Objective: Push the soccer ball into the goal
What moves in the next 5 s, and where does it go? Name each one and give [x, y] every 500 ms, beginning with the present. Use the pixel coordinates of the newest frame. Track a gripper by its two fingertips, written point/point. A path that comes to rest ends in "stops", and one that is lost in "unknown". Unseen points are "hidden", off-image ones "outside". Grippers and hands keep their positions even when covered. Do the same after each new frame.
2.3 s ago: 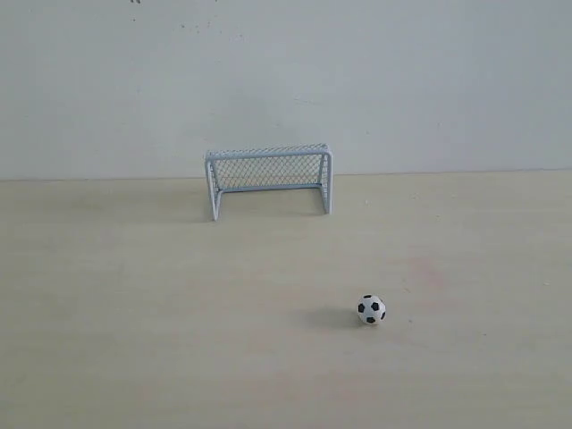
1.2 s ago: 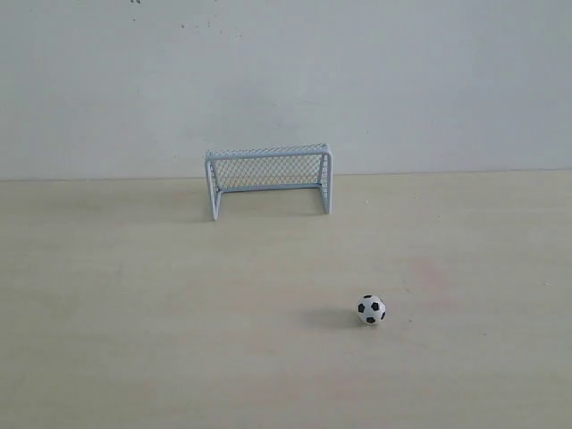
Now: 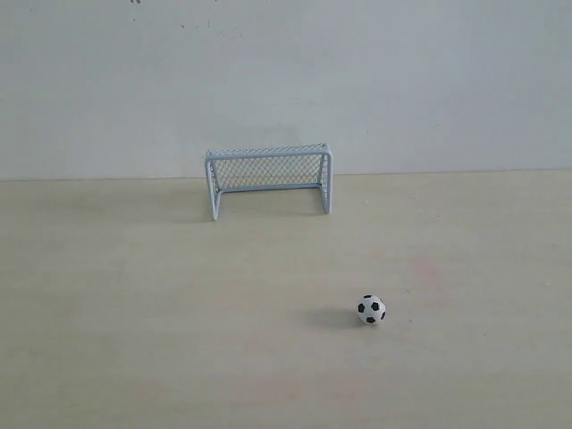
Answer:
black and white soccer ball: [372, 309] [372, 309] [372, 309] [372, 309] [372, 309] [372, 309] [372, 309] [372, 309] [351, 284] [275, 244] [210, 234]
robot's right gripper: outside outside [525, 246]/[525, 246] [412, 312]/[412, 312] [394, 311]/[394, 311] [394, 340]/[394, 340] [387, 323]/[387, 323] [398, 335]/[397, 335] [382, 315]/[382, 315] [356, 147]/[356, 147] [475, 231]/[476, 231]

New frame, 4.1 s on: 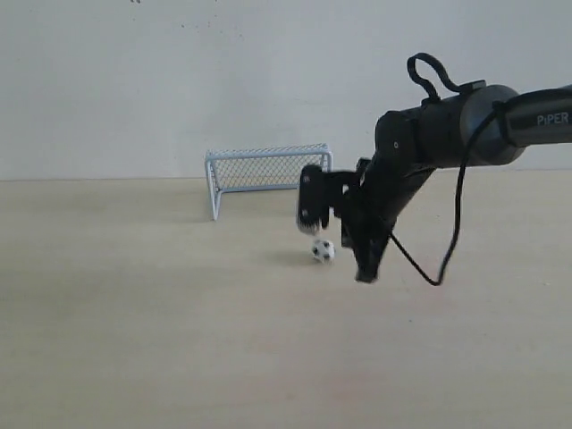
black and white soccer ball: [324, 251] [258, 241] [193, 233] [131, 263] [62, 295] [21, 315] hidden hidden hidden hidden hidden
robot's right gripper: [347, 242]/[347, 241] [378, 161]/[378, 161] [502, 248]/[502, 248] [520, 233]/[521, 233] [528, 231]/[528, 231] [551, 194]/[551, 194] outside outside outside outside outside

